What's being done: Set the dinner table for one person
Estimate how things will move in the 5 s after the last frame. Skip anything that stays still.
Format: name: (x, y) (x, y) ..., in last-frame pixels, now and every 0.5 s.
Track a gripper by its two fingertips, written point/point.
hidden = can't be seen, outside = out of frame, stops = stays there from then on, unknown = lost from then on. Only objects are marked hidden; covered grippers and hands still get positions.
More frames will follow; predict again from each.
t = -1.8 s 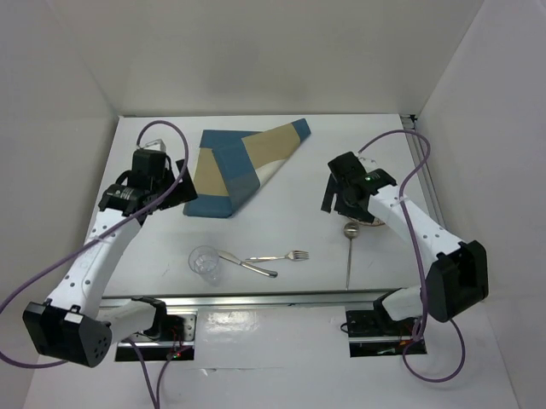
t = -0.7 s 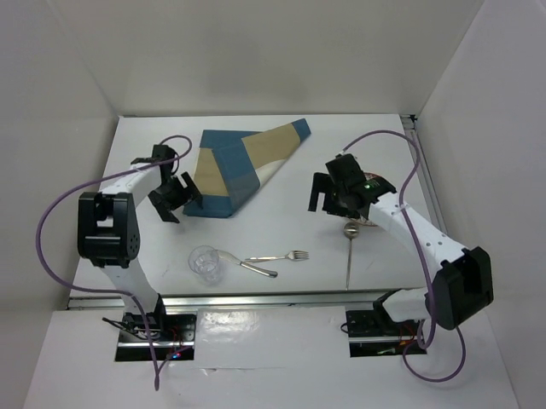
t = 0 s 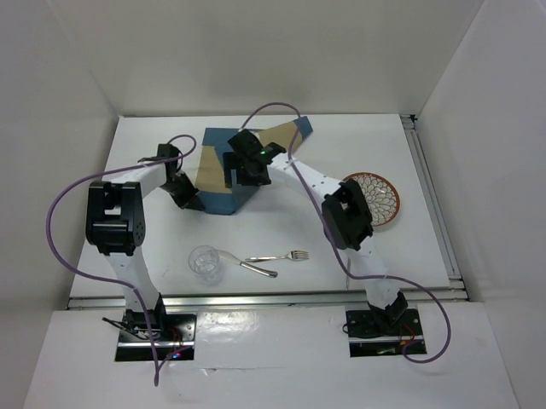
blue and tan placemat: (244, 165) (244, 166) (252, 162) (262, 176) (266, 186) (266, 187) (265, 186) (265, 185) (264, 185) (264, 184) (253, 174)
robot's left gripper: (202, 208)/(202, 208) (203, 204)/(203, 204) (204, 202)/(204, 202) (207, 199)/(207, 199) (206, 207)/(206, 207) (206, 209)/(206, 209) (206, 211)/(206, 211) (205, 211)/(205, 211) (205, 211)/(205, 211) (205, 211)/(205, 211) (202, 196)/(202, 196)
robot's right gripper: (229, 186)/(255, 184) (232, 195)/(247, 189) (252, 177)/(252, 177) (267, 214)/(286, 220) (241, 183)/(261, 185) (241, 188)/(255, 186) (243, 186)/(257, 184) (234, 177)/(249, 174) (239, 179)/(248, 177) (248, 174)/(248, 174) (254, 140)/(254, 140)

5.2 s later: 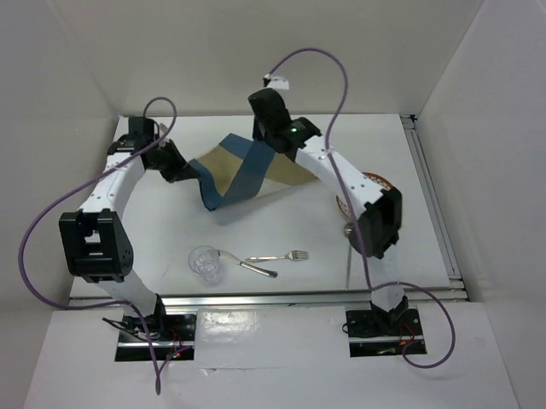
blue and tan placemat: (248, 170) (249, 141) (251, 153) (257, 113) (262, 159) (263, 173) (262, 178) (262, 187) (262, 194) stops
robot's left gripper: (197, 175)/(197, 175) (164, 118)/(164, 118) (165, 106)/(165, 106) (183, 88)/(183, 88) (190, 169)/(198, 161) (192, 174)/(192, 174) (214, 196)/(214, 196) (212, 219)/(212, 219) (207, 221)/(208, 221) (186, 182)/(208, 175) (176, 200)/(203, 192)
robot's right gripper: (262, 127)/(262, 127) (322, 103)/(322, 103) (325, 98)/(325, 98) (340, 77)/(340, 77) (329, 166)/(333, 168) (320, 179)/(321, 180) (304, 195)/(307, 196) (309, 213)/(312, 214) (307, 214)/(312, 215) (366, 183)/(386, 201) (378, 212)/(390, 233)

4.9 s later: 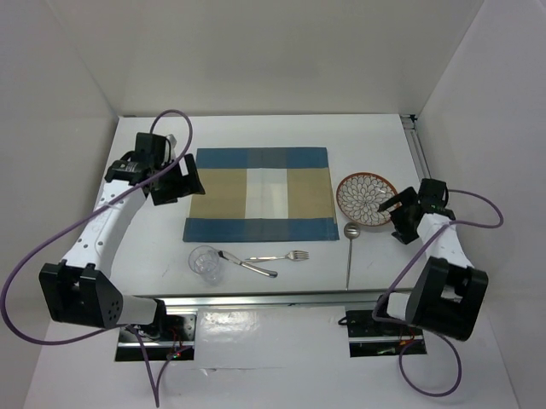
patterned plate with brown rim: (368, 199) (365, 196) (353, 177) (272, 180) (258, 188) stops
clear drinking glass: (206, 263) (206, 263) (206, 263) (206, 263) (206, 263) (206, 263) (206, 263) (206, 263) (216, 246) (291, 171) (314, 156)
robot's left gripper: (177, 199)/(203, 191) (174, 200)/(200, 192) (171, 196)/(198, 188) (168, 196)/(194, 186) (165, 232)/(190, 222) (144, 196)/(175, 184) (148, 184)/(178, 171) (142, 185)/(170, 170) (144, 185)/(172, 171) (150, 188)/(177, 174) (176, 227)/(202, 216)
robot's right gripper: (380, 211)/(393, 232) (379, 218)/(380, 220) (381, 183)/(382, 184) (294, 189)/(295, 190) (282, 195)/(282, 195) (262, 178)/(286, 185) (219, 237)/(244, 230) (212, 264)/(229, 256) (223, 247)/(223, 247) (315, 156)/(315, 156) (326, 156)/(327, 156)

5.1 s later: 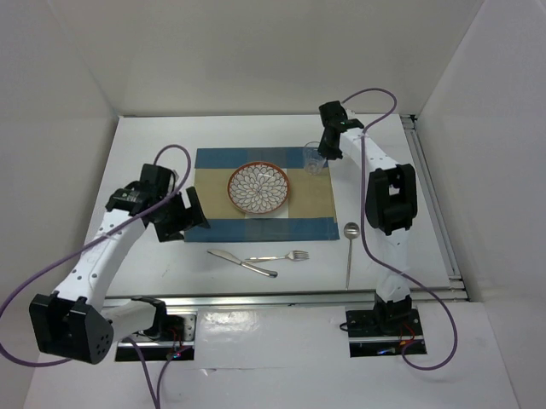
metal spoon: (350, 252) (350, 252) (350, 252) (349, 250) (341, 234) (324, 210) (307, 200) stops
robot's left gripper: (183, 236)/(208, 225) (198, 249)/(225, 239) (200, 225)/(226, 216) (200, 226)/(228, 218) (201, 225)/(228, 218) (202, 217)/(229, 211) (200, 218)/(227, 212) (197, 219)/(224, 213) (191, 222)/(219, 215) (183, 228)/(210, 218) (164, 216)/(190, 203)
robot's right gripper: (327, 157)/(327, 158) (316, 151)/(340, 159) (355, 192)/(369, 199) (338, 245)/(352, 252) (343, 255)/(346, 257) (325, 211)/(326, 211) (305, 201)/(307, 201) (301, 200)/(313, 200) (280, 221)/(292, 218) (252, 267)/(264, 260) (245, 272)/(256, 263)

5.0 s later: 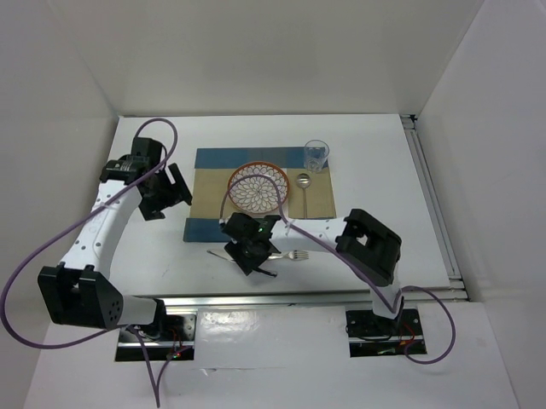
metal table knife: (242, 263) (239, 267) (239, 267) (247, 252) (273, 216) (315, 199) (318, 204) stops
robot's left gripper: (164, 216)/(190, 203) (164, 216)/(189, 203) (162, 215)/(187, 202) (160, 215)/(185, 201) (160, 214)/(185, 200) (172, 212)/(198, 202) (200, 225)/(226, 224) (220, 232)/(246, 240) (261, 244)/(278, 262) (270, 252)/(282, 268) (281, 259)/(281, 259)
robot's right gripper: (245, 272)/(256, 263) (242, 275)/(246, 271) (244, 272)/(246, 270) (247, 261)/(249, 258) (278, 215)/(281, 213) (315, 202)/(318, 202) (317, 209)/(320, 209) (321, 197)/(341, 199) (356, 191)/(378, 200) (359, 192)/(380, 202) (361, 193)/(383, 203)

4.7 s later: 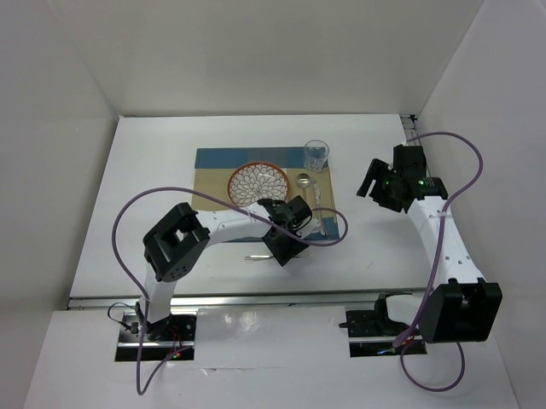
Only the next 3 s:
metal fork: (278, 256) (282, 261) (258, 231) (218, 183) (214, 193) stops
robot's left gripper: (274, 251)/(284, 265) (282, 266)/(282, 266) (290, 244)/(290, 244) (217, 172)/(217, 172) (215, 191)/(215, 191) (203, 187)/(223, 187) (174, 157)/(200, 154)
robot's right gripper: (359, 193)/(380, 203) (362, 193)/(383, 203) (362, 193)/(383, 203) (362, 194)/(383, 204) (363, 195)/(386, 205) (365, 193)/(392, 205) (371, 191)/(398, 205)

